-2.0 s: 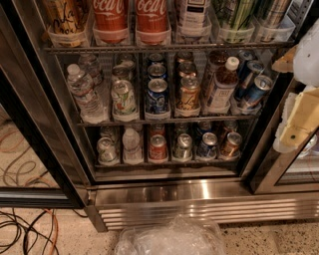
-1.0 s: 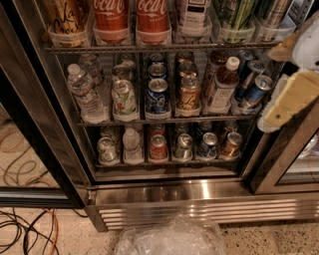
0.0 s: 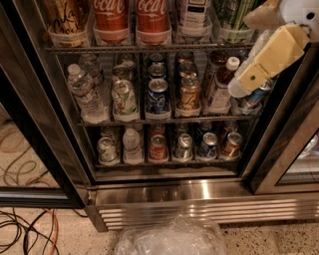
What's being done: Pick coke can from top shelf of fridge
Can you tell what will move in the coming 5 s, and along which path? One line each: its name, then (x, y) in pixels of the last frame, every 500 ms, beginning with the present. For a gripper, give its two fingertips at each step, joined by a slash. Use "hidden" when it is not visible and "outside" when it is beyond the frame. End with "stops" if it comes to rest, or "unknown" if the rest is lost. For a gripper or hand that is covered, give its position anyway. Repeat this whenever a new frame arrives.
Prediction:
gripper with yellow fingers: (231, 92)/(244, 20) (232, 90)/(243, 14) (187, 106)/(210, 23) (120, 131)/(160, 39) (57, 161)/(120, 59) (27, 160)/(103, 52) (5, 166)/(91, 50) (13, 188)/(98, 86) (22, 183)/(107, 99) (31, 165)/(118, 100) (35, 159)/(122, 100)

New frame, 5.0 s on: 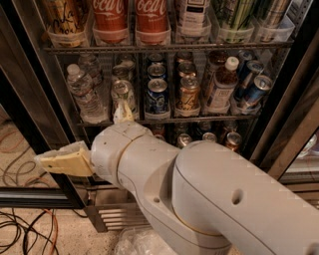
gripper with yellow fingers: (35, 159)/(122, 100) (43, 139)/(130, 84) (39, 121)/(129, 74) (29, 103)/(123, 66) (19, 86)/(117, 59) (13, 78)/(114, 50) (15, 74)/(116, 46) (18, 64)/(117, 35) (21, 54)/(119, 25) (28, 44)/(118, 17) (44, 35)/(112, 15)

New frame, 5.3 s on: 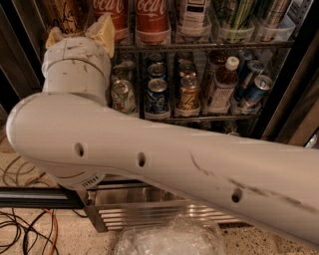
gripper with yellow fingers: (54, 28)/(108, 14) (62, 25)/(113, 11) (70, 21)/(119, 8) (75, 18)/(123, 7) (74, 13)/(122, 7) (75, 7)/(123, 6) (79, 9)/(125, 8) (82, 11)/(128, 10) (82, 9)/(128, 9) (81, 6)/(128, 5) (77, 0)/(126, 0)

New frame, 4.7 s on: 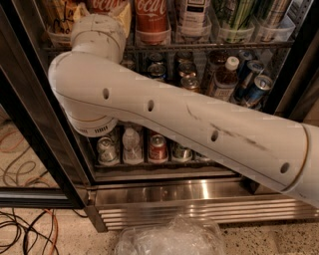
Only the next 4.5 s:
red Coca-Cola can: (108, 16) (106, 15) (106, 14) (106, 14) (101, 9) (98, 4) hidden (97, 36) (113, 59) (119, 73)
gripper with yellow fingers: (81, 3)/(128, 2) (77, 0)/(125, 0) (76, 0)/(124, 0) (80, 0)/(122, 0) (78, 0)/(119, 0) (66, 0)/(112, 0) (42, 0)/(97, 0) (63, 18)/(115, 11) (85, 44)/(133, 37) (93, 59)/(139, 52)

